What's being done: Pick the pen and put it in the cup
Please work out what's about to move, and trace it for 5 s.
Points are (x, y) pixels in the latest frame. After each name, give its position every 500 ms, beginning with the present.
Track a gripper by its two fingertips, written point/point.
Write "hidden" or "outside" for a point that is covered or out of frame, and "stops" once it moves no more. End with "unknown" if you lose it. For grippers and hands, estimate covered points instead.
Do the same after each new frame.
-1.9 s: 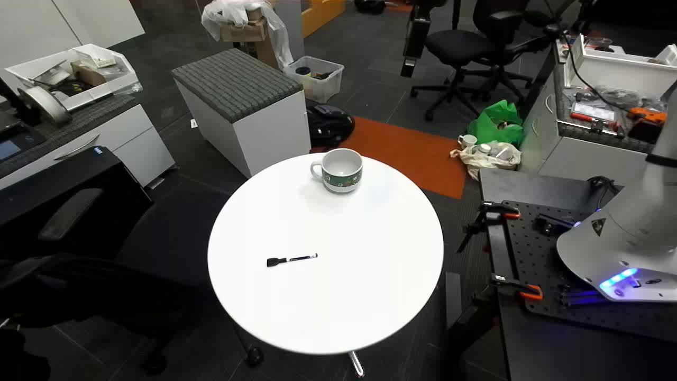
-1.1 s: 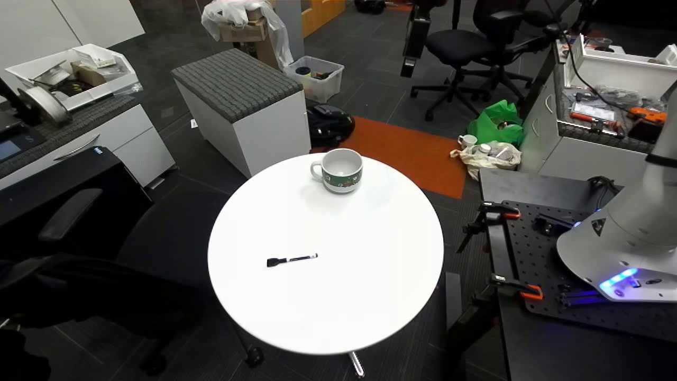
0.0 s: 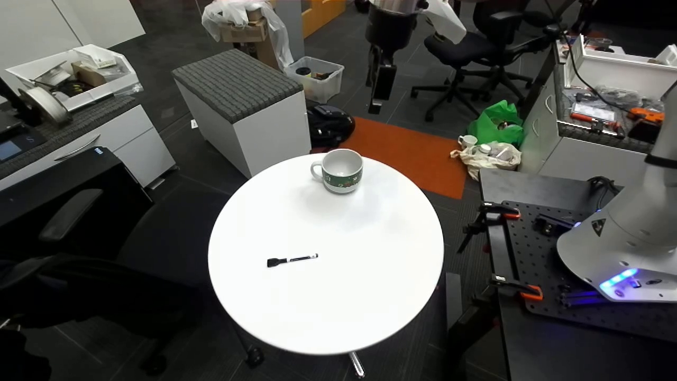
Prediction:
gripper: (369, 86)/(372, 111) (353, 115)/(363, 142) (341, 148)/(357, 177) (325, 180)/(343, 211) (321, 203)/(340, 233) (320, 208)/(338, 237) (313, 210)/(329, 240) (313, 226)/(328, 254) (301, 232)/(316, 260) (286, 235)/(297, 265) (281, 234)/(288, 265)

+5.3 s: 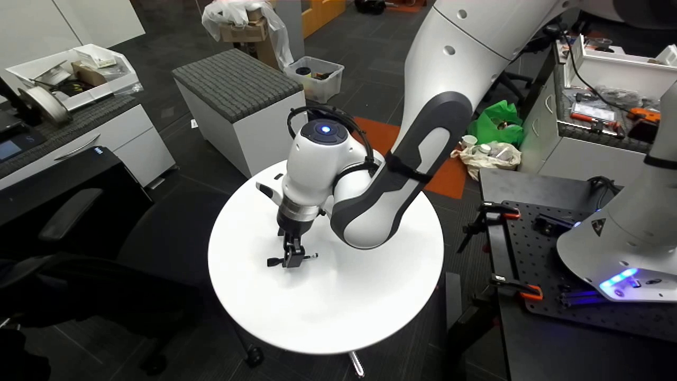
black marker pen: (292, 259) (292, 259) (292, 259) (291, 258) (286, 248) (282, 226) (283, 200) (294, 165) (313, 133) (335, 110) (351, 115)
gripper: (281, 234)/(287, 263) (287, 241)/(293, 267) (290, 250)/(293, 265) (289, 255)/(290, 259) (284, 249)/(285, 253) (279, 223)/(280, 227) (281, 198)/(281, 202) (288, 165)/(288, 169) (311, 122)/(311, 126) (334, 106)/(334, 110) (351, 115)/(352, 119)

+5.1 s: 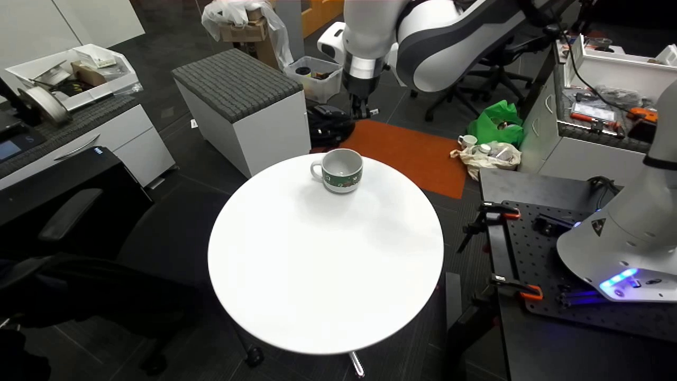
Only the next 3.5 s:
black marker pen: (353, 116) (365, 118) (365, 126) (359, 140) (349, 157) (340, 174) stops
gripper: (352, 116)/(353, 120) (364, 116)/(366, 120) (362, 126)/(364, 129) (358, 137)/(360, 140) (356, 139)/(359, 143) (349, 130)/(361, 147) (345, 122)/(359, 145) (331, 117)/(343, 141)

